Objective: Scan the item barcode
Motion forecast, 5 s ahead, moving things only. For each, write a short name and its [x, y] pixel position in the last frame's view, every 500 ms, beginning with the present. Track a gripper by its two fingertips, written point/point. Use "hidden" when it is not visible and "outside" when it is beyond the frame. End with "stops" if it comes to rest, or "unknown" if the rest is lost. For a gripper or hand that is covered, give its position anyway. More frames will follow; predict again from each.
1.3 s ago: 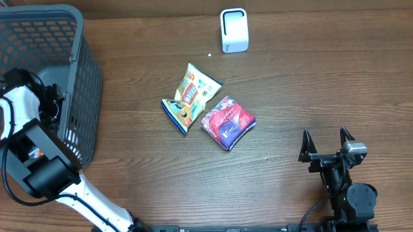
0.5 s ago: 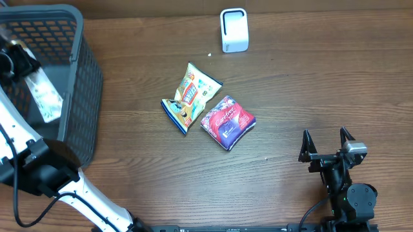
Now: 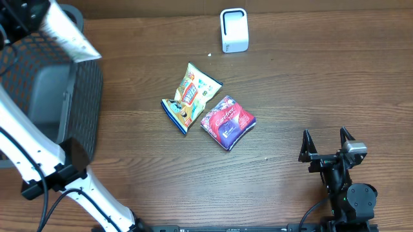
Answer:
white tube with gold cap: [68, 34] [121, 48] [174, 63] [228, 78] stops
pink and purple Carefree pack: [228, 122] [229, 126] [230, 130] [231, 133] stops
robot's left gripper: [43, 4]/[47, 2] [161, 18]/[165, 17] [213, 82]/[219, 83] [201, 86]/[209, 86] [116, 43]/[148, 36] outside/[5, 71] [1, 144]/[20, 113] [20, 146]/[39, 118] [41, 160]/[61, 135] [44, 167]/[64, 142] [47, 165]/[63, 144]

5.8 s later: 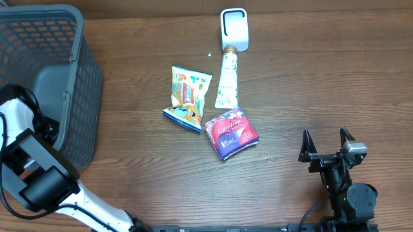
small orange packet: hidden hidden [21, 89] [159, 26] [197, 78] [212, 99] stops
robot's left gripper: [46, 161]/[60, 141] [55, 154]/[55, 154] [20, 90]/[20, 89] [163, 41]/[164, 41] [216, 90]/[218, 90] [179, 86]/[200, 83] [135, 48]/[167, 37] stops
robot's right gripper: [304, 134]/[339, 130] [304, 133]/[339, 130] [304, 133]/[339, 130] [304, 133]/[339, 130] [304, 133]/[339, 130] [303, 134]/[339, 130] [307, 132]/[343, 130] [319, 137]/[361, 123] [304, 65]/[344, 49] [224, 54]/[253, 54] [218, 62]/[246, 62]

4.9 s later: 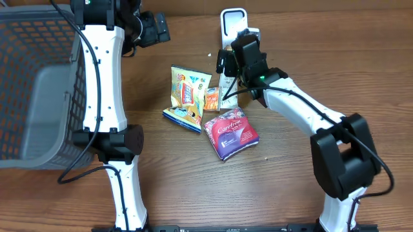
white tube with gold cap: [228, 78] [228, 78] [239, 85] [254, 84] [254, 84] [254, 84] [259, 85] [271, 88] [270, 95] [270, 97] [268, 106]
robot's right gripper: [220, 59]/[249, 59] [216, 71]/[238, 70] [238, 80]/[247, 79] [249, 73]/[270, 73] [241, 75]/[264, 80] [248, 70]/[268, 72] [252, 81]/[273, 79] [269, 82]/[279, 83] [266, 92]/[271, 93] [268, 92]/[271, 94] [267, 99]/[272, 104]

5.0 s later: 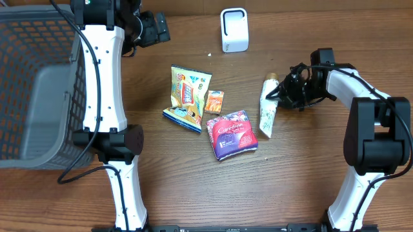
white tube with gold cap: [268, 106] [291, 104] [291, 104] [293, 104] [292, 103] [260, 85] [234, 92] [232, 101] [233, 99] [233, 99] [236, 97]
robot's right gripper: [267, 99]/[272, 104] [303, 84]/[320, 92] [278, 106]/[300, 107] [280, 111]/[302, 113] [294, 112]/[300, 113] [253, 88]/[257, 90] [229, 103]/[235, 106] [244, 98]/[255, 104] [239, 87]/[255, 91] [225, 99]/[237, 101] [233, 97]/[234, 98]

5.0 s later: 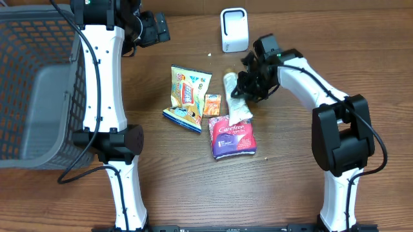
white tube with gold cap: [236, 97] [250, 72] [247, 61] [244, 49] [244, 42] [245, 35] [246, 29] [251, 21] [307, 21] hidden hidden
robot's right gripper: [233, 97]/[234, 98] [248, 72]/[249, 72] [246, 66]/[247, 65] [238, 50]/[239, 50] [250, 47]/[251, 47] [253, 22]/[254, 21] [248, 33]/[248, 32] [246, 32]/[247, 31] [309, 14]/[310, 14] [378, 63]/[380, 63] outside

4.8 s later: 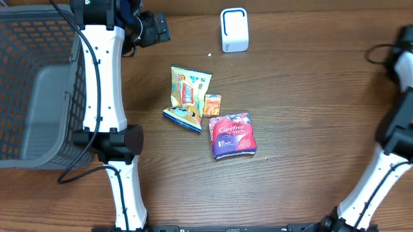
robot's left gripper: [134, 49]/[166, 37] [134, 49]/[166, 37] [134, 49]/[166, 37] [134, 49]/[166, 37] [134, 49]/[166, 37] [134, 49]/[166, 37] [134, 45]/[166, 33] [153, 47]/[183, 35] [222, 107]/[252, 107] [185, 106]/[219, 105] [210, 137]/[231, 135]
robot's right gripper: outside outside outside outside [396, 66]/outside [281, 80]/[305, 88] [256, 98]/[281, 103] [290, 78]/[313, 90] [291, 72]/[314, 83] [298, 70]/[321, 82] [298, 72]/[321, 84]

